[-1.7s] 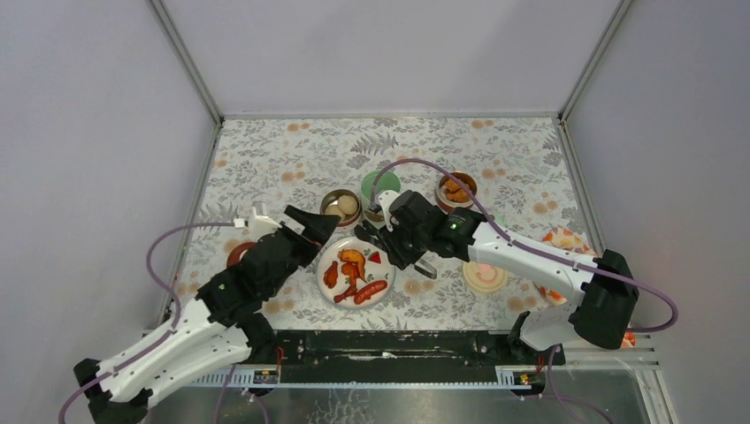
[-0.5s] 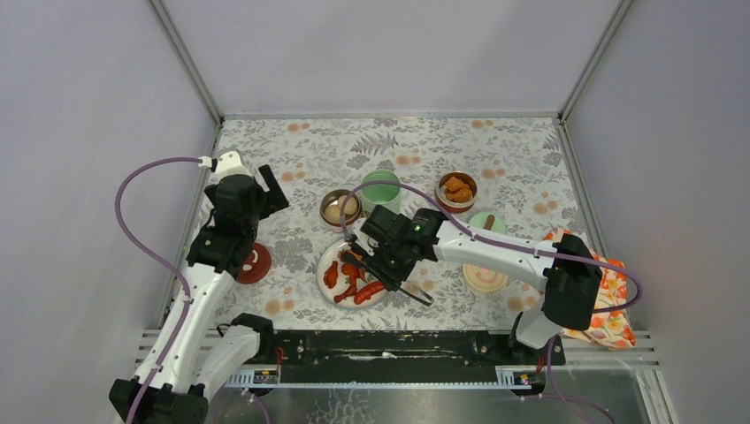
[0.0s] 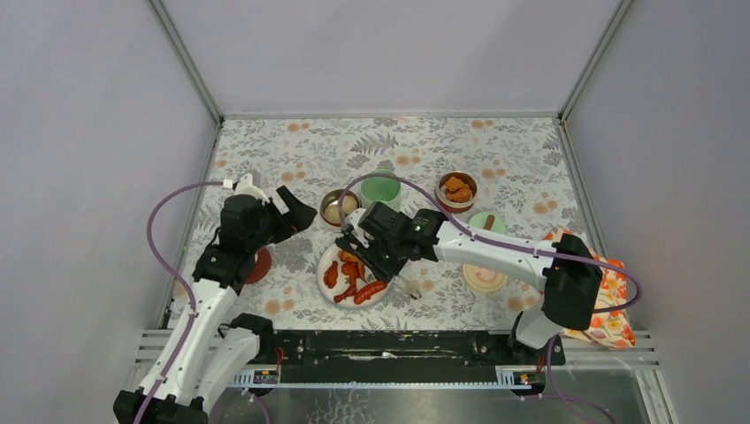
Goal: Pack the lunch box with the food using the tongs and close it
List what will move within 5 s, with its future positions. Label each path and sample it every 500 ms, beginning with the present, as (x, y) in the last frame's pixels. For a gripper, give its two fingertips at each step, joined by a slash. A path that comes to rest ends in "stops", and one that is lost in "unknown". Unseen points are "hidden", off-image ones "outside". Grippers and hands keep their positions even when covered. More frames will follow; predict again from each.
black and metal tongs: (380, 269) (375, 255) (371, 248) (372, 249) (374, 250) (376, 248) (378, 247) (382, 259) (385, 271) (380, 273) (374, 275)
robot's left gripper: (289, 221)/(315, 209) (317, 239)/(329, 224) (349, 242)/(358, 228) (357, 233)/(358, 227) (354, 235)/(354, 230) (352, 233)/(351, 228) (350, 247)/(347, 228) (308, 235)/(322, 215) (262, 207)/(297, 197) (234, 211)/(270, 199) (235, 209)/(271, 198)
robot's right gripper: (378, 276)/(385, 267) (372, 261)/(380, 253) (365, 258)/(374, 250) (364, 257)/(372, 250) (364, 258)/(377, 245) (366, 255)/(376, 245) (375, 256)/(383, 248) (385, 266)/(394, 257) (386, 279)/(394, 269) (378, 282)/(386, 272) (375, 285)/(382, 275)

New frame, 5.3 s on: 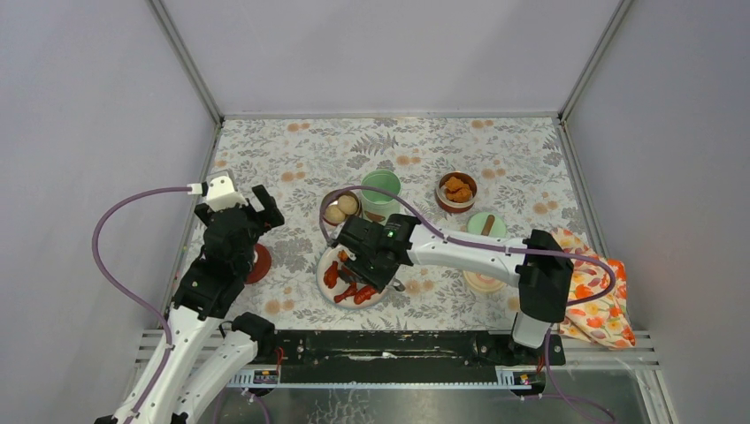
black and metal tongs: (371, 276) (371, 277) (371, 273) (369, 265) (370, 271) (369, 277) (371, 279) (372, 279) (374, 269) (380, 249) (387, 229)
red-orange chicken piece: (348, 274) (348, 274) (346, 272) (343, 270) (342, 270) (342, 270) (341, 268) (339, 265) (340, 259) (345, 238) (351, 218)
robot's right gripper: (375, 288)/(382, 277) (375, 285)/(381, 276) (376, 279)/(381, 273) (374, 269)/(377, 263) (372, 280)/(378, 271) (374, 286)/(380, 276) (376, 289)/(382, 279) (377, 284)/(380, 279) (378, 277)/(380, 275) (379, 273)/(381, 271) (391, 236)/(394, 233)

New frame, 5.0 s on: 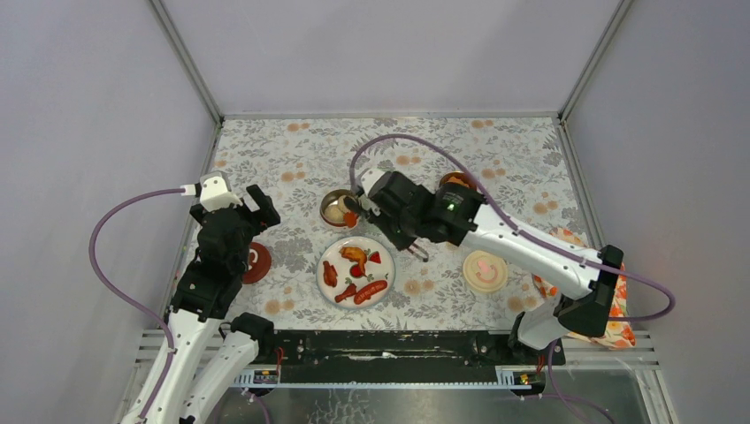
black and metal tongs: (387, 230) (403, 203) (406, 204) (400, 226) (393, 252) (395, 265) (397, 273) stops
red-orange chicken piece: (350, 218) (373, 189) hidden hidden hidden hidden hidden hidden hidden hidden hidden
robot's right gripper: (391, 236)/(393, 234) (412, 204)/(415, 202) (408, 212)/(410, 210) (404, 218)/(407, 217) (395, 261)/(398, 259) (398, 281)/(401, 279) stops

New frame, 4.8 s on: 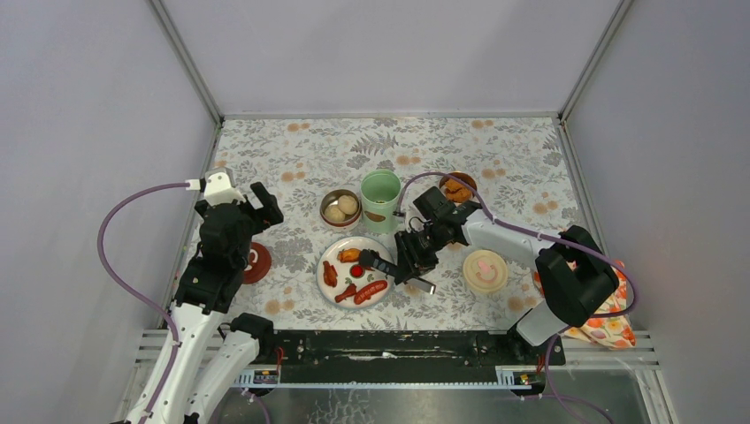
black and metal tongs: (397, 272) (394, 273) (394, 272) (394, 258) (405, 221) (419, 211) (420, 214) (421, 213) (423, 212) (402, 254) (380, 289)
golden chicken drumstick: (354, 258) (353, 257) (352, 256) (351, 238) (362, 190) (380, 181) (382, 187) (383, 193) stops
robot's right gripper: (396, 281)/(403, 280) (393, 283)/(400, 282) (393, 282)/(396, 282) (393, 270)/(396, 270) (403, 233)/(406, 232) (417, 220)/(420, 220) (415, 225)/(420, 225) (415, 221)/(422, 221) (418, 222)/(424, 222) (401, 266)/(407, 264) (379, 300)/(386, 297)

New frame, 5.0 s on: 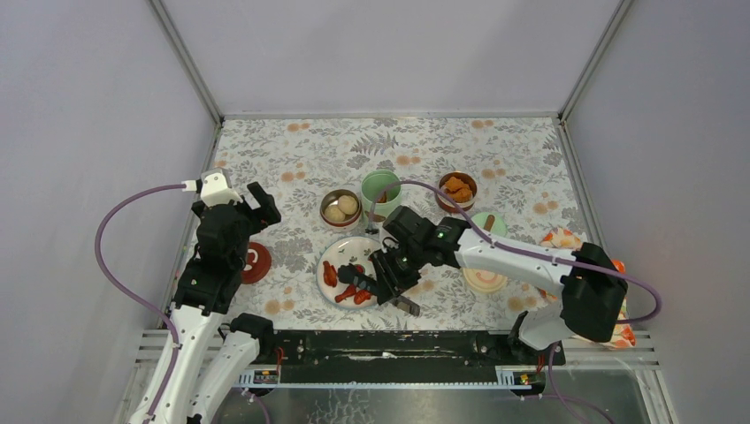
black and metal tongs: (379, 290) (368, 286) (359, 281) (354, 278) (359, 269) (370, 254) (382, 239) (396, 226) (411, 213) (413, 209) (410, 218)
reddish-brown chicken wing: (329, 274) (329, 274) (329, 274) (329, 274) (334, 262) (341, 241) (348, 221) (364, 206) (380, 192) (385, 194) (386, 197)
robot's right gripper: (379, 301)/(386, 297) (368, 297)/(376, 293) (359, 289)/(367, 284) (355, 287)/(364, 282) (360, 285)/(363, 283) (373, 269)/(375, 268) (383, 251)/(386, 250) (410, 209)/(412, 208) (413, 220)/(416, 219) stops

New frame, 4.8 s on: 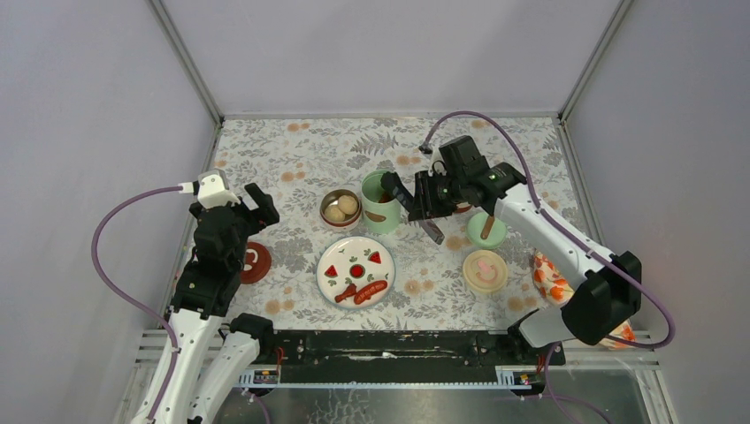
black and metal tongs: (413, 208) (405, 235) (397, 262) (389, 286) (381, 302) (377, 306) (373, 308) (370, 302) (368, 296) hidden hidden
robot's right gripper: (410, 217)/(418, 216) (413, 226)/(420, 224) (400, 265)/(406, 259) (392, 298)/(397, 289) (388, 307)/(390, 297) (387, 306)/(387, 296) (384, 307)/(383, 296) (385, 300)/(384, 289) (389, 292)/(389, 282) (390, 281)/(390, 277) (409, 241)/(410, 238)

